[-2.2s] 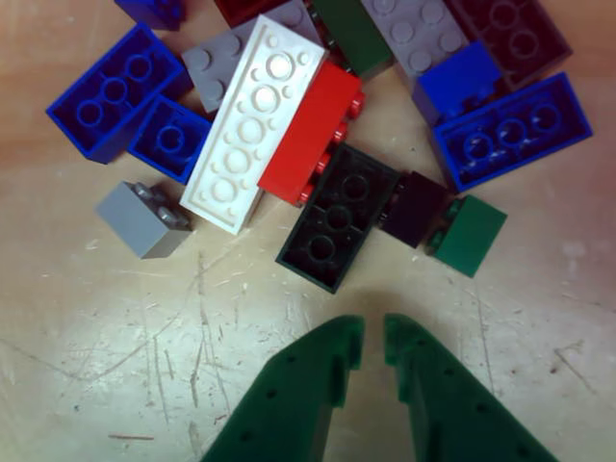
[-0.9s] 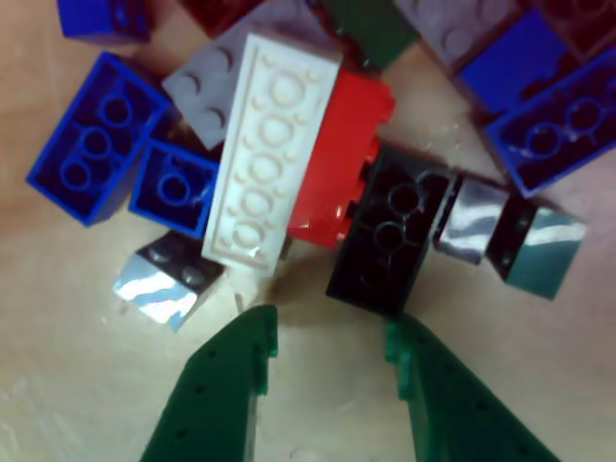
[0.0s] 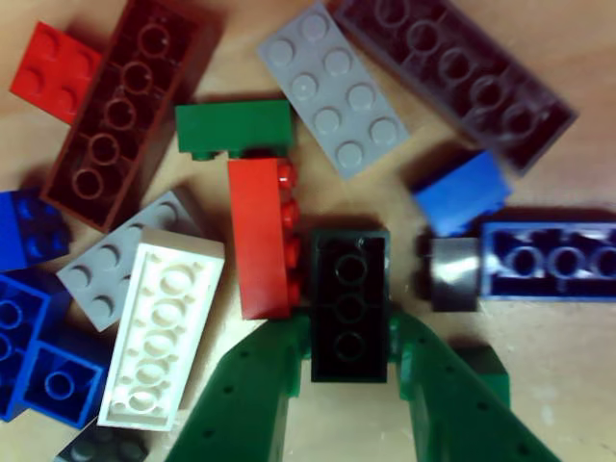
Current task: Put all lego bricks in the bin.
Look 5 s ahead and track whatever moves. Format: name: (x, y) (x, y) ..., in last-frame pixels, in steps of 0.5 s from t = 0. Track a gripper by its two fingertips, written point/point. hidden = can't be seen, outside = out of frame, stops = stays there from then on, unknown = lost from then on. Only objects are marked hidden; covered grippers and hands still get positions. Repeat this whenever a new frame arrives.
black 2x4 brick: (350, 306) (350, 308) (365, 308) (495, 183) hidden hidden (574, 101) (435, 243) (542, 17) (531, 101) (519, 186)
red 2x4 brick: (263, 238) (371, 197) hidden (346, 371) (325, 343) (331, 334) (358, 346) (366, 272) (412, 18) (412, 108) (413, 198)
green 2x2 brick: (476, 377) (511, 318) hidden hidden (525, 416) (527, 417) (529, 418) hidden (397, 372) (379, 364) (361, 356)
blue 2x4 brick: (558, 260) (614, 222) hidden (547, 349) (588, 318) (610, 307) (602, 321) hidden (484, 290) (504, 369) (525, 448)
black 2x2 brick: (450, 274) (529, 234) hidden (475, 366) (514, 334) (536, 324) (530, 339) hidden (404, 293) hidden hidden
blue 2x2 brick: (462, 193) (551, 173) hidden (477, 318) (529, 271) (551, 260) (534, 287) hidden (407, 241) hidden hidden
dark gray 2x6 brick: (454, 67) (517, 93) hidden (437, 259) (475, 178) (497, 167) (492, 224) hidden (368, 194) (386, 282) (404, 371)
light gray 2x4 brick: (333, 90) (423, 122) hidden (375, 292) (369, 229) (389, 218) (422, 260) hidden (300, 231) (323, 320) (346, 408)
green 1x3 brick: (234, 128) (362, 142) hidden (332, 316) (300, 264) (320, 252) (375, 282) hidden (254, 258) (280, 347) (307, 435)
brown 2x6 brick: (130, 111) (300, 132) hidden (282, 319) (221, 264) (242, 250) (322, 281) hidden (194, 242) hidden hidden
red 2x2 brick: (58, 73) (262, 109) hidden (252, 305) (167, 243) (187, 231) (290, 269) hidden (156, 229) hidden hidden
blue 2x2 brick: (27, 229) (226, 198) hidden (237, 382) (154, 358) (172, 344) (271, 346) hidden (141, 315) hidden hidden
white 2x6 brick: (161, 330) (300, 272) hidden (306, 427) (269, 425) (286, 424) (341, 424) hidden (216, 393) hidden hidden
light gray 2x4 brick: (133, 260) (294, 221) hidden (292, 389) (247, 365) hidden hidden hidden (214, 329) hidden hidden
green gripper: (309, 312)/(390, 316) (309, 314)/(390, 318) (249, 310)/(388, 316) (224, 310)/(387, 316) (229, 310)/(388, 316) (274, 311)/(388, 315) (324, 313)/(388, 315) (284, 310)/(387, 315) (226, 311)/(389, 316) (278, 311)/(388, 316) (330, 312)/(387, 315)

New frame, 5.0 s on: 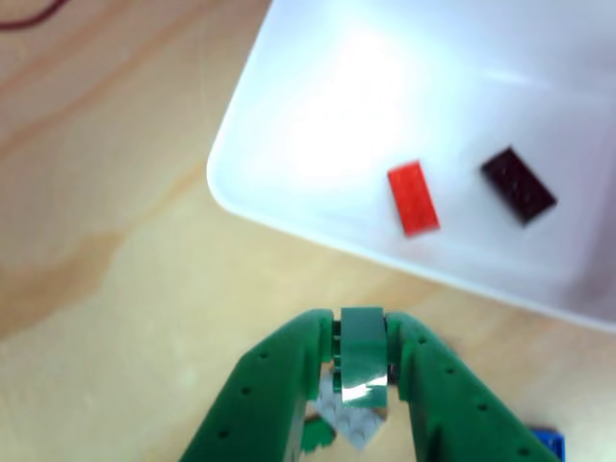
black 2x4 brick: (519, 186) (368, 263) (467, 38) hidden hidden (414, 252) (375, 251) hidden hidden hidden hidden
red 2x4 brick: (413, 198) (243, 294) (338, 58) hidden hidden (312, 279) (261, 291) hidden hidden hidden hidden
green 2x2 brick: (361, 356) (399, 265) (523, 12) hidden hidden (453, 228) (416, 217) hidden hidden hidden hidden
blue 2x4 brick: (525, 448) hidden (428, 317) (293, 285) (307, 334) (314, 338) (334, 344) hidden hidden hidden hidden
black 2x2 brick: hidden hidden (349, 349) (187, 317) hidden hidden hidden (397, 278) (351, 287) (333, 307) (351, 342)
blue 2x2 brick: hidden hidden (339, 293) (160, 244) (169, 238) hidden hidden (438, 137) (416, 123) (413, 112) (429, 143)
dark gray 2x6 brick: (404, 371) hidden (277, 225) (65, 149) (78, 163) (269, 399) hidden (387, 73) (355, 33) (339, 5) (360, 35)
light gray 2x4 brick: (346, 408) hidden (216, 279) (0, 224) (6, 244) hidden hidden (295, 125) (229, 89) (184, 68) (206, 95)
green 1x3 brick: (307, 435) hidden (226, 335) hidden hidden hidden hidden (235, 160) (149, 129) (89, 110) (110, 139)
brown 2x6 brick: hidden hidden (177, 342) hidden hidden hidden hidden (164, 159) (52, 120) (5, 91) (8, 125)
red 2x2 brick: hidden hidden (134, 329) hidden hidden hidden hidden (114, 142) hidden hidden hidden
white 2x6 brick: hidden hidden (206, 460) hidden hidden hidden hidden (200, 333) (105, 339) (33, 359) (47, 382)
light gray 2x4 brick: hidden hidden (203, 429) hidden hidden hidden hidden (194, 266) (97, 259) (34, 266) (47, 292)
green gripper: (330, 312)/(387, 315) (264, 310)/(388, 315) (163, 314)/(388, 315) (166, 314)/(388, 315) (219, 309)/(391, 315) (234, 308)/(392, 315) (178, 312)/(388, 314) (295, 314)/(388, 316) (288, 311)/(387, 316) (289, 310)/(388, 315) (323, 311)/(387, 315)

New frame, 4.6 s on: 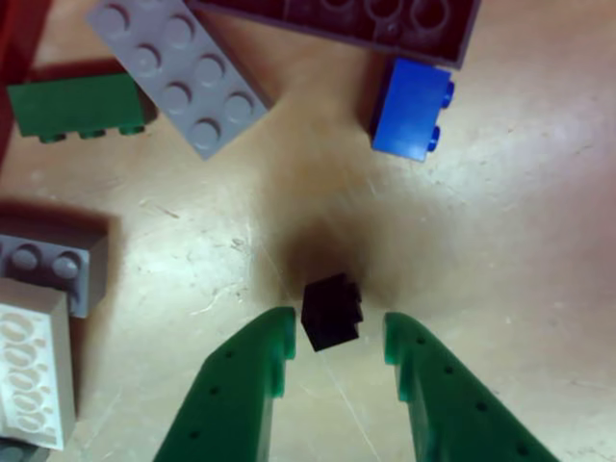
black 2x4 brick: hidden hidden hidden hidden (486, 74) (495, 124) (503, 174) (472, 240) hidden hidden hidden
red 2x4 brick: hidden hidden hidden hidden (364, 85) (379, 144) (394, 203) (319, 246) (196, 163) (73, 79) (59, 60)
green 2x2 brick: hidden hidden hidden hidden (543, 46) (546, 94) (549, 142) (512, 200) hidden hidden hidden
blue 2x4 brick: hidden hidden hidden hidden (439, 142) (455, 192) (470, 243) (413, 276) (323, 175) (233, 73) (229, 54)
black 2x2 brick: (331, 312) (356, 349) (435, 263) (515, 178) (568, 142) (583, 183) (598, 224) (577, 281) hidden hidden hidden
blue 2x2 brick: (413, 110) (433, 151) (415, 207) (398, 262) (383, 302) (372, 319) (362, 335) (358, 342) hidden hidden hidden
dark gray 2x6 brick: (337, 0) (366, 43) (356, 124) (346, 205) (352, 275) (381, 329) (409, 383) (399, 442) (348, 392) (297, 342) (337, 347)
light gray 2x4 brick: (177, 65) (214, 103) (240, 180) (265, 256) (294, 325) (326, 381) (359, 438) hidden hidden (252, 435) (252, 453)
green 1x3 brick: (79, 108) (117, 146) (165, 218) (212, 290) (241, 333) hidden hidden hidden hidden hidden hidden
brown 2x6 brick: (0, 87) (10, 135) (77, 213) (144, 290) (202, 355) (244, 399) (286, 444) hidden hidden hidden hidden
white 2x6 brick: (21, 364) (54, 387) (117, 416) (181, 445) (218, 460) hidden hidden hidden hidden hidden hidden
light gray 2x4 brick: (24, 268) (53, 298) (115, 346) (177, 395) (214, 424) hidden hidden hidden hidden hidden hidden
green gripper: (292, 310)/(388, 315) (331, 312)/(387, 315) (287, 311)/(387, 315) (242, 310)/(387, 315) (232, 309)/(387, 315) (272, 310)/(387, 315) (312, 311)/(388, 315) (310, 311)/(388, 315) (263, 310)/(387, 315) (217, 309)/(387, 315) (288, 310)/(389, 315)

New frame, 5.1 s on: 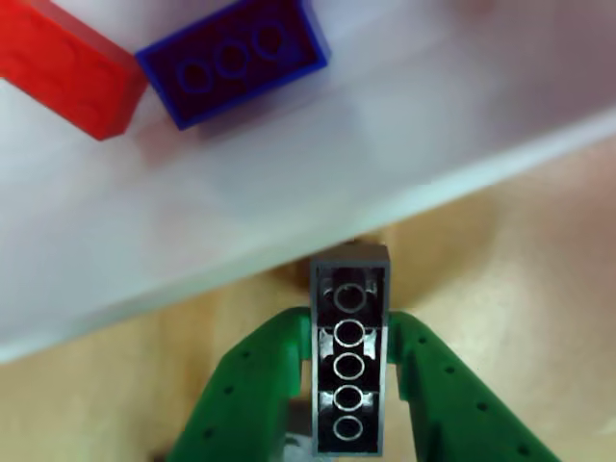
black 2x4 brick: hidden (555, 199) (497, 125) hidden hidden hidden (554, 278) (406, 313) (580, 109) hidden hidden
red 2x4 brick: (62, 60) (468, 261) (389, 171) hidden hidden (614, 14) (456, 270) (287, 317) (478, 95) hidden hidden
green 2x2 brick: hidden (580, 150) (555, 86) hidden hidden hidden (612, 275) (481, 292) hidden hidden hidden
blue 2x4 brick: (232, 55) (552, 270) (482, 198) (533, 93) (611, 17) hidden (523, 323) (382, 375) (547, 153) hidden hidden
black 2x2 brick: hidden hidden (601, 121) hidden hidden hidden hidden (524, 359) hidden hidden hidden
blue 2x2 brick: hidden (534, 174) (483, 128) hidden hidden hidden (545, 284) (412, 327) (614, 178) hidden hidden
dark gray 2x6 brick: (349, 350) (349, 350) (464, 115) hidden hidden hidden (597, 234) (454, 233) (614, 60) hidden hidden
light gray 2x4 brick: (252, 457) hidden (366, 408) (289, 320) (243, 270) (320, 329) (349, 330) (328, 283) (454, 35) hidden hidden
green 1x3 brick: hidden hidden (337, 450) (231, 351) (157, 287) (249, 395) hidden hidden (389, 390) (238, 302) (303, 296)
brown 2x6 brick: hidden hidden (286, 450) (157, 335) (60, 254) (126, 300) (234, 395) hidden (295, 327) (104, 138) (212, 198)
red 2x2 brick: hidden hidden (247, 458) (124, 309) (19, 200) (64, 253) hidden hidden (262, 318) (44, 88) (165, 147)
blue 2x2 brick: hidden hidden hidden hidden hidden (10, 385) hidden hidden (252, 397) (0, 217) (91, 251)
white 2x6 brick: hidden hidden hidden hidden (37, 448) hidden hidden hidden (317, 460) (75, 371) (141, 409)
light gray 2x4 brick: hidden hidden hidden hidden (68, 393) (118, 444) hidden hidden (317, 412) (96, 287) (168, 324)
green gripper: (308, 310)/(390, 315) (308, 310)/(390, 315) (204, 313)/(388, 315) (168, 313)/(387, 315) (179, 312)/(387, 315) (248, 311)/(388, 315) (308, 311)/(390, 316) (270, 307)/(387, 315) (200, 312)/(387, 317) (165, 315)/(387, 318) (255, 314)/(387, 316)

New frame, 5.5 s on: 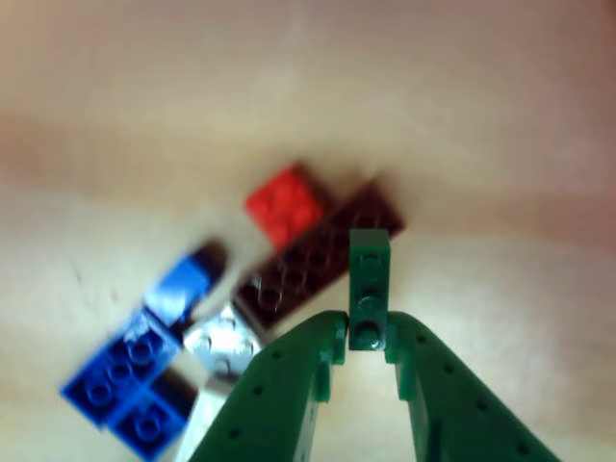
black 2x4 brick: hidden hidden hidden hidden hidden (541, 209) (546, 180) hidden hidden hidden (596, 433)
red 2x4 brick: hidden hidden hidden hidden hidden (440, 246) (428, 216) hidden hidden hidden (493, 424)
green 2x2 brick: hidden hidden hidden hidden hidden (602, 168) (612, 140) hidden hidden hidden hidden
blue 2x4 brick: hidden hidden hidden hidden hidden (535, 269) (534, 245) hidden hidden hidden hidden
blue 2x2 brick: hidden hidden hidden hidden hidden (614, 243) (614, 221) hidden hidden hidden hidden
dark gray 2x6 brick: hidden hidden hidden hidden hidden (565, 127) (576, 88) hidden hidden hidden (614, 371)
light gray 2x4 brick: hidden hidden hidden hidden hidden (383, 204) (367, 165) hidden hidden hidden (458, 371)
green 1x3 brick: (369, 290) hidden hidden hidden hidden (461, 156) (458, 115) hidden hidden hidden (541, 358)
brown 2x6 brick: (320, 258) (335, 249) (351, 240) (364, 262) (375, 329) (385, 397) (370, 416) (388, 276) (323, 276) (330, 360) (349, 387)
red 2x2 brick: (285, 206) (294, 214) (303, 222) (300, 255) (276, 327) (252, 399) hidden hidden hidden hidden (101, 376)
blue 2x2 brick: (183, 286) (227, 301) (271, 315) (297, 324) hidden hidden hidden (187, 370) (65, 431) hidden hidden
white 2x6 brick: (207, 448) (281, 438) (355, 429) (399, 424) hidden hidden hidden (226, 460) hidden hidden hidden
light gray 2x4 brick: (241, 361) (292, 355) (343, 348) (373, 345) hidden hidden hidden (243, 426) hidden hidden hidden
green gripper: (345, 314)/(388, 315) (281, 313)/(388, 315) (217, 312)/(387, 315) (196, 311)/(387, 315) (239, 310)/(387, 315) (281, 309)/(387, 315) (218, 310)/(387, 315) (172, 313)/(387, 315) (182, 312)/(387, 316) (272, 310)/(389, 315) (309, 310)/(390, 315)

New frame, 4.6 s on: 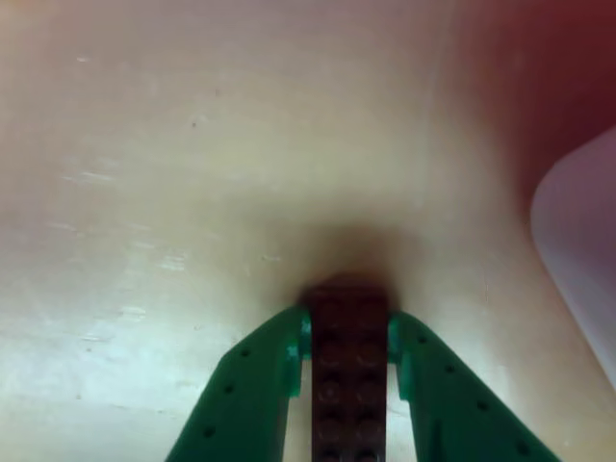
black 2x4 brick: hidden (596, 433) (438, 448) hidden hidden hidden (566, 263) (487, 298) hidden hidden hidden
red 2x4 brick: hidden (493, 424) (463, 252) (614, 27) hidden hidden (472, 278) (364, 327) hidden hidden hidden
green 2x2 brick: hidden hidden (508, 420) hidden hidden hidden hidden (554, 276) hidden hidden hidden
blue 2x4 brick: hidden hidden hidden hidden hidden hidden (557, 311) (463, 349) hidden hidden hidden
dark gray 2x6 brick: hidden (614, 371) (472, 372) hidden hidden hidden (570, 192) (499, 214) hidden hidden hidden
light gray 2x4 brick: hidden (458, 371) (290, 390) hidden hidden hidden (435, 227) (330, 269) hidden hidden hidden
green 1x3 brick: hidden (541, 358) (371, 366) hidden hidden hidden (507, 196) (398, 229) hidden hidden hidden
brown 2x6 brick: (349, 387) (349, 387) (414, 351) hidden hidden hidden (473, 169) (362, 201) hidden hidden hidden
red 2x2 brick: hidden (101, 376) hidden hidden hidden hidden (111, 301) (0, 373) hidden hidden hidden
blue 2x2 brick: hidden hidden hidden (344, 323) (340, 308) (357, 328) (373, 315) (398, 286) hidden hidden hidden
white 2x6 brick: hidden hidden hidden (425, 433) hidden hidden hidden hidden (221, 304) (224, 365) (237, 336)
light gray 2x4 brick: hidden hidden hidden (421, 358) (447, 349) (470, 368) hidden hidden (205, 229) (190, 287) (200, 273)
green gripper: (308, 309)/(390, 315) (309, 310)/(390, 315) (221, 310)/(387, 315) (217, 310)/(387, 316) (280, 310)/(387, 315) (329, 312)/(388, 315) (268, 312)/(388, 315) (182, 312)/(387, 315) (209, 310)/(387, 315) (205, 309)/(387, 315) (198, 311)/(388, 316)

